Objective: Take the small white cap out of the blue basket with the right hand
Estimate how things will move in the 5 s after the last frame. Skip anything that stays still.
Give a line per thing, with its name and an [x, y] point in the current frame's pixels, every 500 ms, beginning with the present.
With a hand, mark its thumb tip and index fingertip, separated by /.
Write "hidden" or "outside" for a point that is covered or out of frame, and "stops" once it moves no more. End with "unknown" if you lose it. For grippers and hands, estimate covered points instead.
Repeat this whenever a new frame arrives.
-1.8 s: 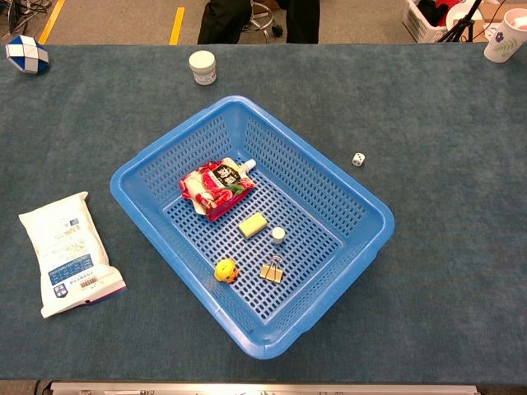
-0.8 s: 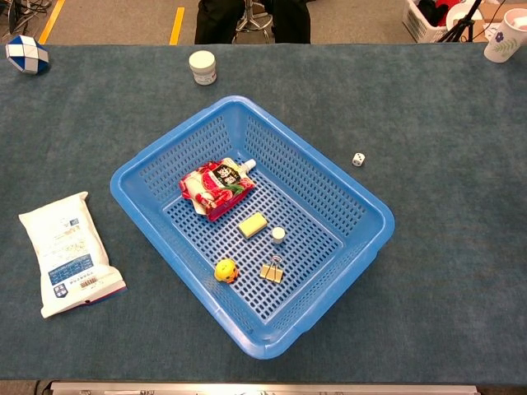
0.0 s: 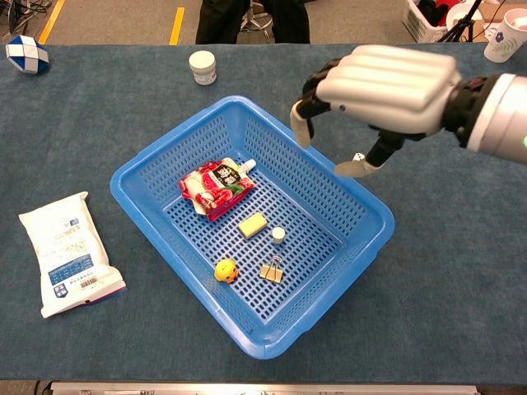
small white cap: [278, 235] [278, 235] [278, 235] [278, 235] [278, 235] [278, 236] [279, 236] [299, 158] [352, 116] [373, 150] [368, 181]
five-fingered robot hand: [337, 170]/[304, 145] [302, 212]/[274, 195] [293, 231]/[268, 219] [287, 236]/[266, 226] [284, 238]/[267, 229] [284, 240]/[270, 232] [284, 239]/[272, 232] [304, 165]/[294, 153] [357, 124]/[349, 109] [381, 135]/[359, 110] [345, 137]/[317, 110]

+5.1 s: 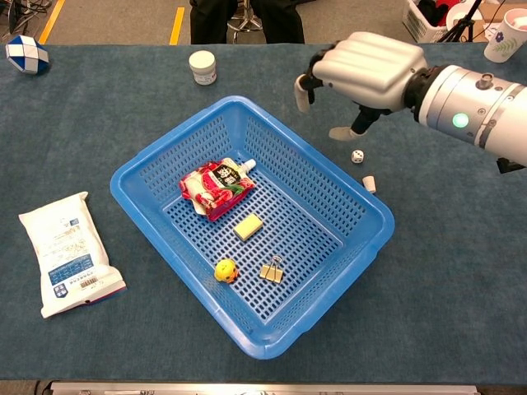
five-fingered robot hand: [331, 133]/[304, 109] [293, 185]/[264, 169] [275, 216]/[248, 205] [269, 228]/[245, 218] [262, 231]/[239, 221] [259, 232]/[237, 223] [263, 236]/[240, 227] [259, 236]/[239, 227] [261, 237]/[243, 229] stops

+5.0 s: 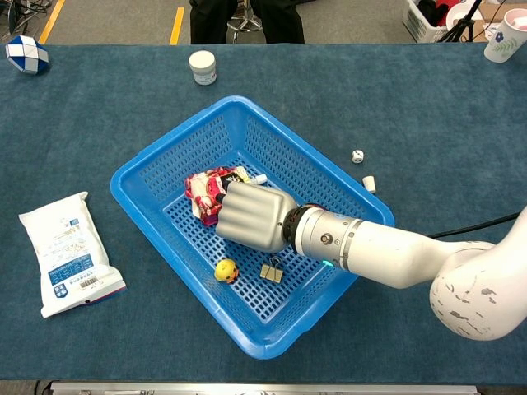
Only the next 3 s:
yellow rectangular block: hidden hidden [253, 206] [320, 100] hidden [343, 207] [343, 207]
white die: [357, 156] [357, 156] [357, 156] [360, 155] [372, 148] [381, 144] [384, 143]
five-fingered robot hand: [261, 239]/[245, 230] [262, 239]/[246, 230] [261, 211]/[245, 200] [333, 113]/[317, 92] [367, 129]/[336, 94] [439, 103]/[407, 53] outside

